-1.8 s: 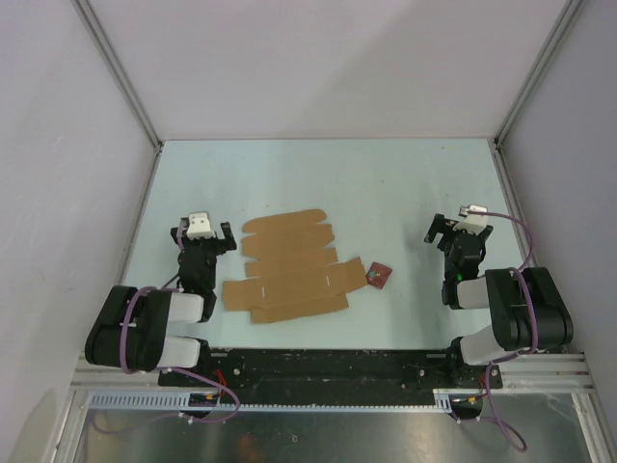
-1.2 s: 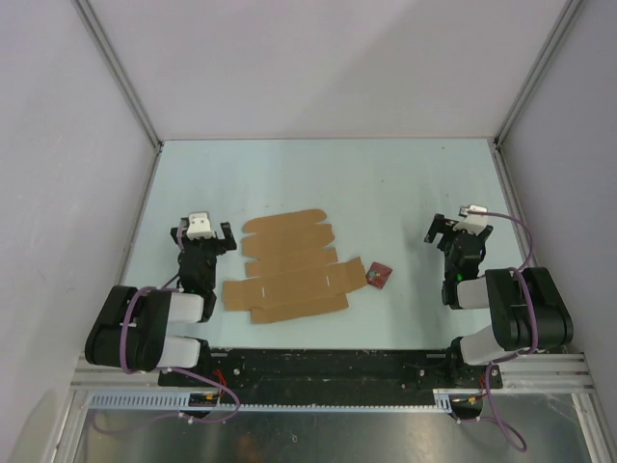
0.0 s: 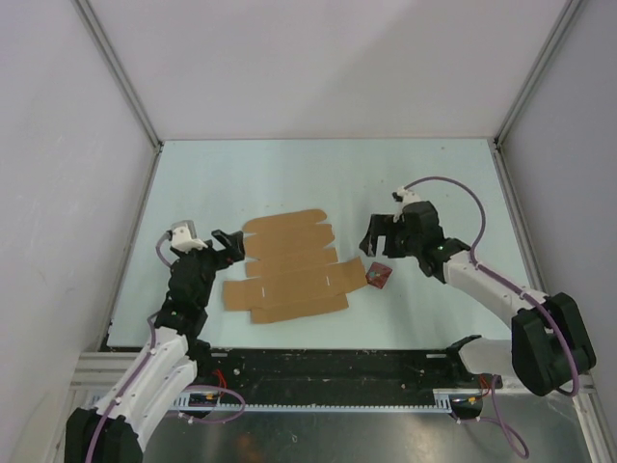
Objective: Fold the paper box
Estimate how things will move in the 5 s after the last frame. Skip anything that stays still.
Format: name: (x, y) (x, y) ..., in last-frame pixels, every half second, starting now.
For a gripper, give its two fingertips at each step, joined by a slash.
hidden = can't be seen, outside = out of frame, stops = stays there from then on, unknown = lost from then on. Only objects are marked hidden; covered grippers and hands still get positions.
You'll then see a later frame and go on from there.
brown cardboard box blank: (292, 268) (292, 268) (292, 268) (292, 268) (292, 269) (293, 269) (295, 268) (308, 260) (322, 252) (322, 252) (323, 263)
robot's left gripper: (212, 240)/(239, 232) (222, 248)/(249, 241) (253, 253)/(277, 256) (279, 252)/(291, 254) (284, 263)/(294, 264) (285, 264)/(294, 265) (281, 273)/(290, 274) (280, 262)/(294, 264) (278, 250)/(288, 252) (274, 244)/(282, 246) (275, 257)/(279, 258)
robot's right gripper: (361, 245)/(388, 245) (345, 283)/(370, 295) (336, 300)/(357, 317) (328, 300)/(345, 317) (320, 296)/(333, 312) (319, 293)/(327, 304) (323, 296)/(326, 299) (341, 285)/(342, 286) (363, 259)/(363, 259) (364, 227)/(364, 227) (361, 236)/(362, 236)

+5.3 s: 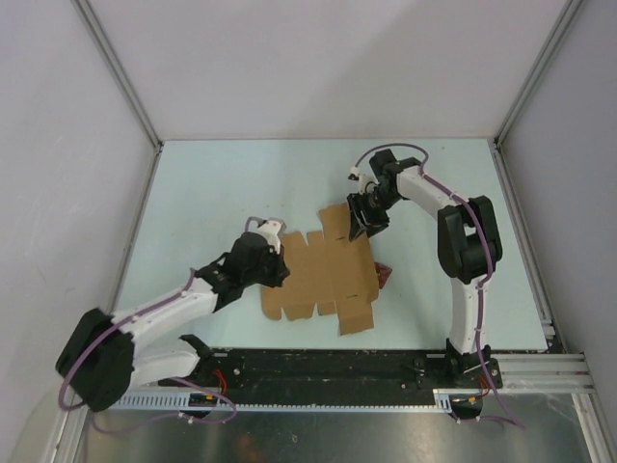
brown cardboard box blank: (325, 272) (326, 274) (326, 273) (325, 272) (325, 266) (325, 256) (325, 255) (329, 272) (333, 286) (331, 287) (330, 291)
robot's left gripper: (288, 272)/(288, 272) (296, 275)/(296, 275) (299, 273)/(299, 273) (298, 274)/(298, 274) (291, 264)/(304, 267) (254, 221)/(274, 223) (261, 228)/(264, 228) (264, 233)/(275, 235) (277, 239)/(284, 241) (271, 233)/(289, 237) (293, 235)/(306, 251)
robot's right gripper: (352, 240)/(363, 239) (353, 248)/(365, 250) (358, 261)/(369, 263) (360, 266)/(364, 266) (365, 259)/(365, 259) (363, 239)/(363, 239) (359, 230)/(359, 230) (358, 237)/(358, 237) (355, 249)/(355, 249) (351, 249)/(351, 249) (349, 253)/(349, 253)

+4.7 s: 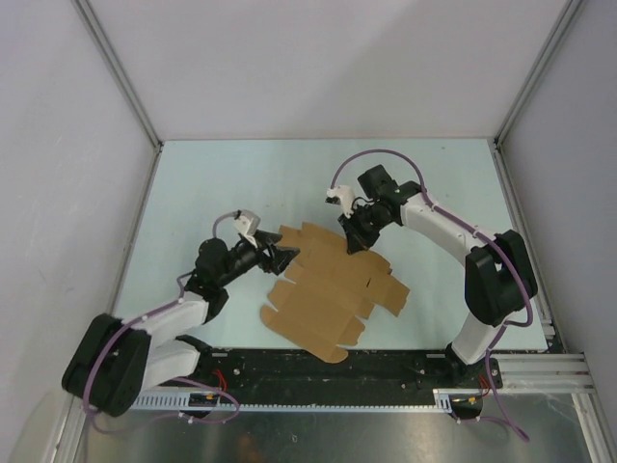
robot's left gripper: (282, 237)/(298, 249) (295, 223)/(309, 241) (307, 231)/(313, 241) (310, 236)/(314, 244) (315, 241)/(320, 248) (317, 241)/(322, 249) (290, 241)/(302, 248) (280, 267)/(293, 271) (281, 275)/(293, 278) (285, 270)/(294, 273) (292, 275)/(299, 278)

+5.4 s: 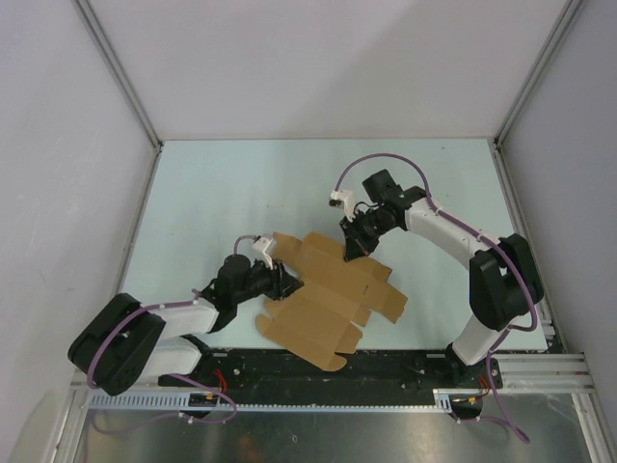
brown cardboard box blank: (326, 296) (327, 296) (328, 297) (326, 290) (324, 283) (337, 270) (338, 257) (335, 249) (336, 253) (337, 258) (341, 263)
robot's left gripper: (297, 280)/(303, 282) (305, 284)/(310, 286) (307, 282)/(312, 285) (287, 251)/(294, 255) (260, 248)/(267, 248) (252, 247)/(258, 247) (250, 248)/(254, 247) (248, 247)/(255, 247) (242, 247)/(256, 246) (241, 235)/(249, 234) (251, 227)/(256, 227)
robot's right gripper: (346, 259)/(346, 259) (346, 260)/(346, 260) (347, 261)/(347, 261) (347, 261)/(347, 261) (345, 246)/(345, 246) (356, 232)/(356, 232) (358, 227)/(358, 227) (354, 216)/(354, 216) (355, 217)/(355, 217) (356, 232)/(356, 232) (354, 230)/(354, 230)

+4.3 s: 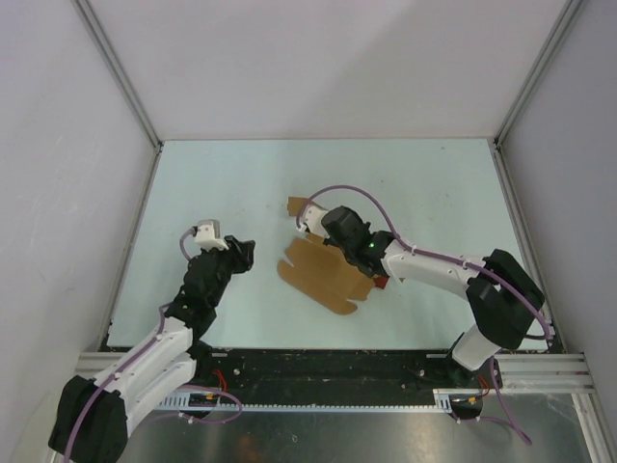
brown cardboard box blank: (335, 257) (340, 261) (344, 266) (344, 273) stops
robot's left gripper: (241, 242)/(252, 241) (247, 228)/(252, 228) (252, 224)/(257, 224) (258, 229)/(262, 229) (265, 232)/(266, 232) (279, 230)/(280, 230) (291, 235)/(292, 235) (292, 244)/(292, 244) (299, 246)/(299, 246) (300, 243)/(300, 243) (301, 241)/(301, 241)
robot's right gripper: (354, 225)/(354, 225) (353, 228)/(353, 228) (357, 229)/(357, 229) (356, 235)/(356, 235) (354, 241)/(354, 241) (353, 243)/(353, 243) (352, 244)/(352, 244) (355, 241)/(355, 241) (354, 243)/(354, 243) (356, 237)/(356, 237) (356, 234)/(356, 234)

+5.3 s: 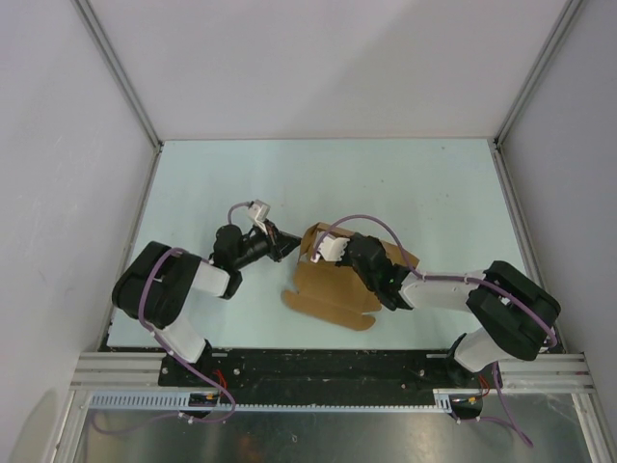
brown cardboard box blank: (343, 276) (339, 275) (340, 277) (336, 282) (335, 286) stops
robot's left gripper: (302, 239)/(302, 239) (302, 239)/(303, 240) (304, 240)/(304, 241) (301, 249)/(301, 249) (297, 256)/(297, 256) (297, 260)/(297, 260) (296, 267)/(296, 267) (301, 267)/(301, 267) (306, 267)/(307, 268) (307, 261)/(312, 266) (303, 257)/(311, 265)
robot's right gripper: (356, 234)/(356, 234) (356, 230)/(356, 230) (352, 232)/(352, 232) (346, 241)/(346, 241) (345, 247)/(345, 247) (346, 250)/(346, 250) (346, 253)/(346, 253) (348, 256)/(348, 256) stops

